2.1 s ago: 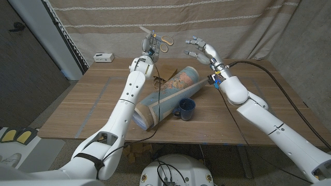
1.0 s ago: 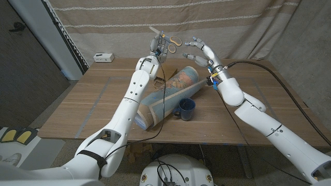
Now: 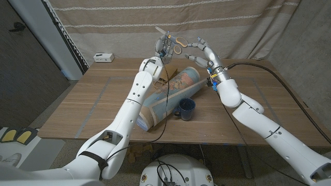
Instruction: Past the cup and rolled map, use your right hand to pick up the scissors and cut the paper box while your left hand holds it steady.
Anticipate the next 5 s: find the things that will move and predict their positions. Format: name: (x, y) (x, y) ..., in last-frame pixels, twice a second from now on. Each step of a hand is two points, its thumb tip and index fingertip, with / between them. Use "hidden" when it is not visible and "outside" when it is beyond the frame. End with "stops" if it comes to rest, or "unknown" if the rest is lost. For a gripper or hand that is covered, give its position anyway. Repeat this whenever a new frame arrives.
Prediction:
grey and orange scissors: (173, 39) (175, 40) (176, 41) (178, 41) (179, 41) (181, 41) (183, 41) (185, 41) stops
left robot hand: (165, 35)/(169, 32) (167, 35)/(170, 32) (169, 36)/(172, 33) (170, 36)/(173, 33) (172, 36)/(175, 33) (173, 36)/(176, 33) (175, 37)/(178, 34) (176, 37)/(180, 34) stops
right robot hand: (185, 55)/(187, 45) (186, 55)/(189, 45) (185, 56)/(189, 45) (185, 56)/(190, 45) (187, 55)/(191, 45) (188, 55)/(192, 46) (190, 54)/(195, 46) (191, 54)/(196, 45) stops

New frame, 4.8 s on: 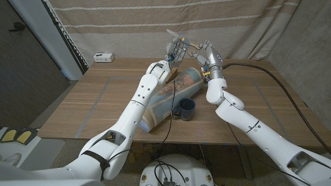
grey and orange scissors: (186, 42) (187, 43) (189, 43) (189, 43) (189, 43) (190, 44) (190, 44) (190, 44) (191, 44) (191, 44) (193, 46)
left robot hand: (178, 38)/(182, 35) (179, 39)/(183, 36) (180, 40)/(185, 37) (181, 40)/(185, 37) (181, 40)/(185, 37) (181, 39)/(185, 37) (182, 40)/(186, 37) (181, 39)/(185, 37) (179, 39)/(183, 36) (177, 38)/(180, 35) (171, 37)/(175, 33)
right robot hand: (193, 54)/(199, 45) (194, 55)/(199, 46) (194, 55)/(200, 47) (195, 55)/(200, 48) (195, 55)/(201, 48) (196, 54)/(202, 48) (197, 54)/(202, 48) (197, 54)/(202, 48) (197, 54)/(202, 48) (197, 54)/(203, 48) (200, 55)/(205, 50)

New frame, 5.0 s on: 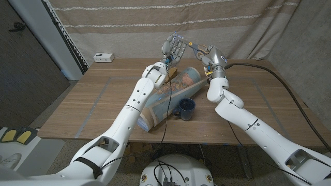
grey and orange scissors: (193, 46) (194, 45) (195, 45) (197, 45) (198, 45) (199, 44) (201, 43) (204, 42) (207, 41) (209, 41) (210, 41)
left robot hand: (171, 37)/(175, 33) (169, 36)/(172, 31) (168, 36)/(171, 30) (165, 36)/(168, 31) (162, 36)/(165, 31) (158, 36)/(160, 31) (153, 35)/(155, 30) (150, 35)/(152, 29) (147, 34)/(149, 28) (142, 35)/(144, 28) (134, 34)/(137, 27)
right robot hand: (200, 55)/(205, 50) (200, 54)/(205, 50) (201, 54)/(206, 50) (202, 54)/(207, 50) (203, 54)/(208, 51) (204, 55)/(208, 51) (204, 55)/(208, 51) (206, 55)/(210, 52) (208, 55)/(212, 52) stops

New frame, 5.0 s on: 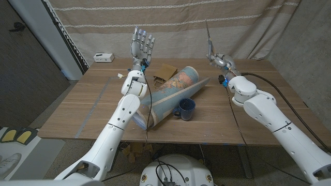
grey and orange scissors: (210, 41) (212, 43) (214, 42) (217, 42) (219, 41) (223, 41) (226, 42) (226, 44) stops
left robot hand: (134, 34)/(137, 27) (130, 34)/(131, 27) (129, 34)/(131, 27) (128, 34)/(130, 27) stops
right robot hand: (208, 56)/(212, 55) (208, 57)/(212, 56) (209, 56)/(212, 56) (210, 55)/(213, 56) (211, 55)/(212, 56) (213, 54)/(212, 56) (215, 53)/(212, 56) (216, 53)/(211, 57) (216, 53)/(209, 57) (216, 52)/(207, 56) (216, 52)/(205, 56)

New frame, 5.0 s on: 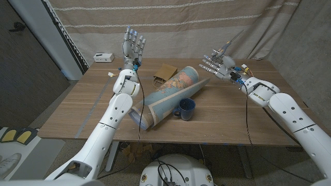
grey and orange scissors: (226, 46) (226, 49) (226, 49) (224, 48) (223, 46) (220, 45) (217, 43) stops
left robot hand: (126, 34)/(128, 27) (127, 34)/(129, 27) (127, 34)/(129, 27) (126, 34)/(128, 28) (126, 34)/(128, 28) (126, 35)/(128, 28) (125, 35)/(127, 29) (124, 36)/(126, 30) (124, 38)/(125, 31) (123, 39)/(125, 33) (123, 40)/(125, 34)

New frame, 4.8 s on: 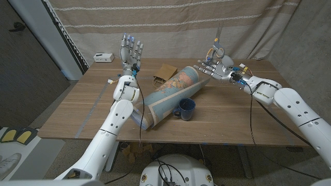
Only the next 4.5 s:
grey and orange scissors: (216, 43) (217, 45) (218, 46) (217, 47) (217, 48) (216, 48) (215, 49) (215, 51) (215, 53) (215, 55)
right robot hand: (218, 49)/(209, 55) (219, 50)/(210, 56) (221, 52)/(211, 57) (220, 53)/(212, 59) (220, 54)/(211, 59) (219, 54)/(210, 61) (219, 56)/(209, 62) (219, 57)/(209, 64) (218, 59)/(209, 66) (218, 60)/(209, 67)

